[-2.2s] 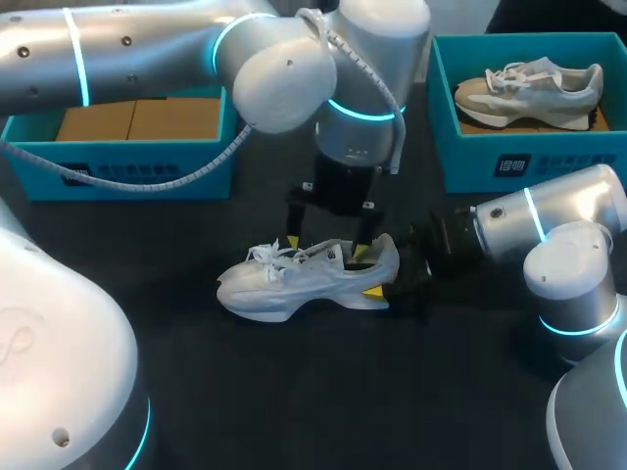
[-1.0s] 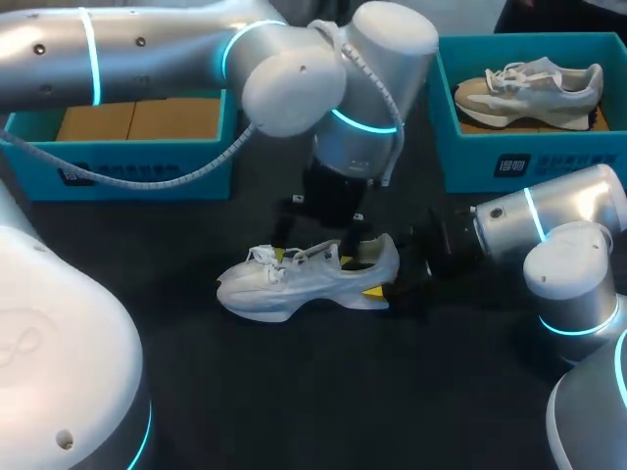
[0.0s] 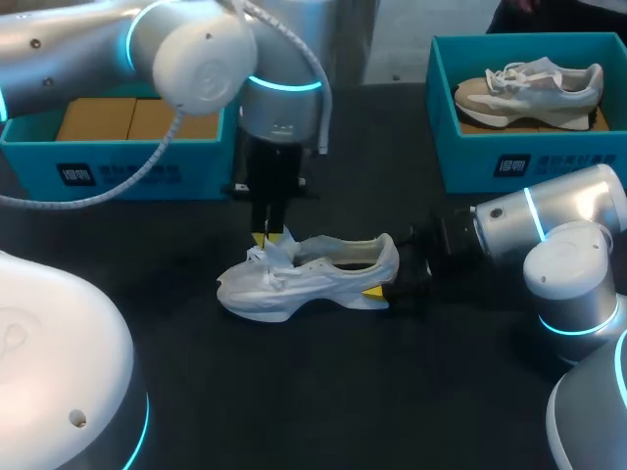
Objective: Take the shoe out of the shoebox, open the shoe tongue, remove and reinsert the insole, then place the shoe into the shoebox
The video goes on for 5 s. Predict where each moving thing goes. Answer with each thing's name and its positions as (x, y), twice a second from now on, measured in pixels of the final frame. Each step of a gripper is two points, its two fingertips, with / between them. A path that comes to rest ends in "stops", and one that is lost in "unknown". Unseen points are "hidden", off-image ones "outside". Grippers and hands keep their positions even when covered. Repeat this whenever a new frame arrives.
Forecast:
robot's left gripper: (262, 244)/(265, 244) (246, 246)/(248, 246) (225, 261)/(239, 261) (199, 275)/(250, 270) (212, 261)/(264, 255) (232, 220)/(286, 224) (255, 194)/(302, 218) (280, 195)/(308, 232) (304, 213)/(307, 223) (305, 218)/(305, 218) (319, 235)/(319, 235)

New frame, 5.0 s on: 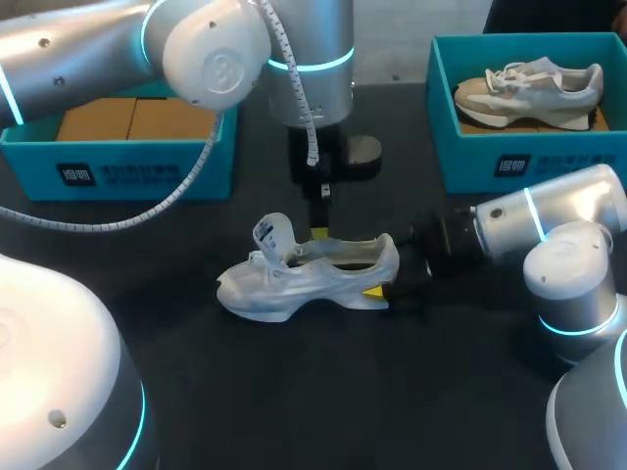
robot's left gripper: (319, 235)/(319, 235) (336, 243)/(336, 244) (339, 243)/(339, 243) (346, 253)/(346, 254) (343, 268)/(343, 268) (344, 283)/(344, 284) (340, 284)/(339, 290) (339, 284)/(338, 295) (335, 283)/(335, 290) (332, 282)/(332, 284) (324, 273)/(324, 274)

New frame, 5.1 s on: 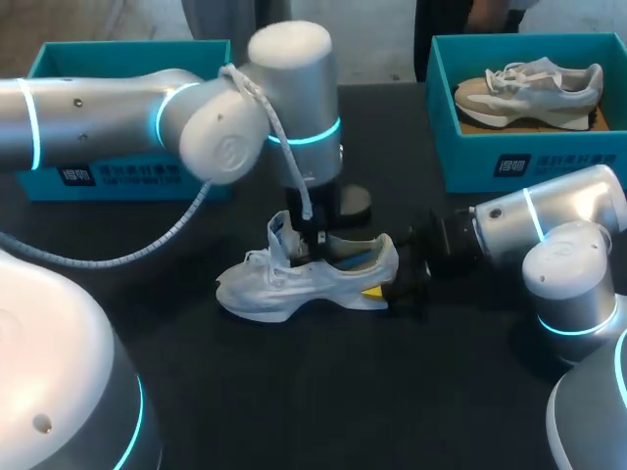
blue insole: (315, 273) (315, 268) (324, 260) (330, 259) (334, 259) (334, 259) (334, 259) (334, 259) (334, 259) (336, 257) (344, 242)
robot's left gripper: (322, 272)/(322, 273) (321, 264)/(321, 265) (339, 250)/(339, 251) (349, 243)/(348, 247) (359, 231)/(355, 258) (351, 235)/(347, 257) (353, 236)/(350, 257) (352, 241)/(351, 265) (352, 245)/(352, 268) (358, 254)/(358, 258) (369, 241)/(369, 244)

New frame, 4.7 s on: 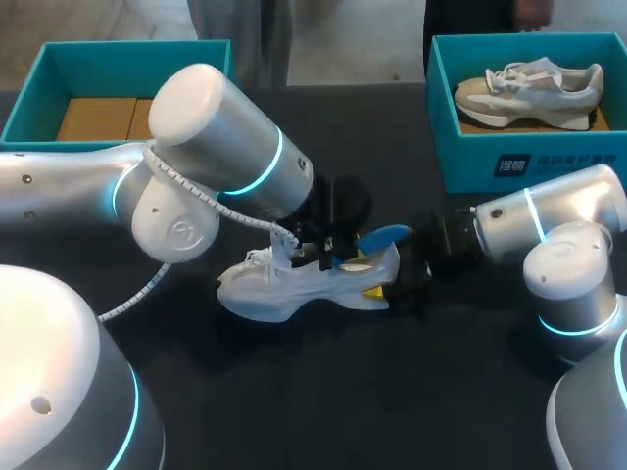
blue insole: (336, 256) (350, 234) (363, 208) (363, 201) (363, 203) (381, 190) (375, 171) (372, 171) (369, 171) (360, 168) (350, 166)
robot's left gripper: (360, 252)/(360, 255) (375, 226)/(375, 228) (387, 194)/(387, 197) (386, 189)/(386, 191) (386, 193)/(386, 195) (406, 163)/(407, 164) (394, 127)/(394, 127) (385, 126)/(386, 125) (382, 118)/(382, 116) (368, 101)/(368, 100) (357, 107)/(356, 106)

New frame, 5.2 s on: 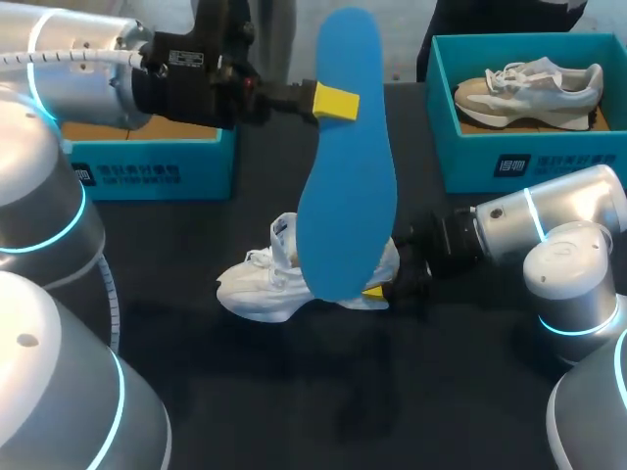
blue insole: (347, 164) (347, 169) (350, 185) (352, 191) stops
robot's left gripper: (358, 108)/(358, 107) (360, 114)/(360, 112) (366, 134)/(365, 133) stops
robot's right gripper: (364, 293)/(361, 260) (364, 293)/(361, 260) (364, 293)/(361, 260) (364, 293)/(361, 260) (364, 293)/(361, 260) (366, 297)/(362, 256) (369, 287)/(368, 247) (367, 274)/(370, 233) (355, 270)/(362, 228) (361, 266)/(366, 225) (366, 262)/(365, 220)

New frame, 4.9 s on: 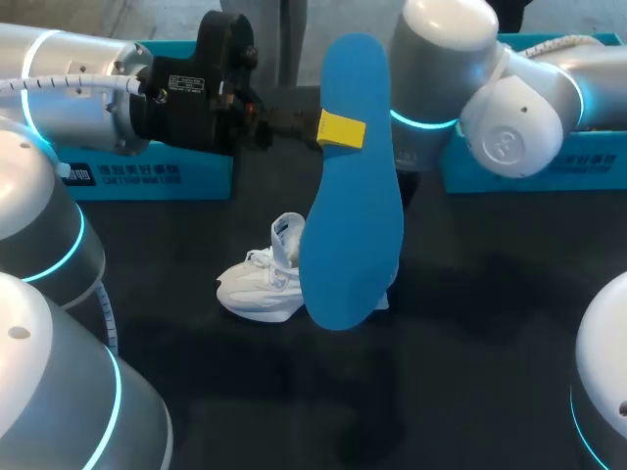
white sneaker: (307, 276) (307, 276) (307, 276) (307, 276) (307, 276) (307, 258) (319, 243) (335, 239) (342, 240) (344, 244) (344, 246)
robot's right gripper: (364, 265)/(366, 224) (359, 255)/(358, 213) (359, 250)/(359, 208) (336, 256)/(337, 219) (332, 263)/(333, 244) (330, 258)/(331, 257) (347, 252)/(348, 251) (361, 247)/(362, 246) (363, 242)/(364, 242) (368, 248)/(370, 248) (367, 254)/(369, 254)

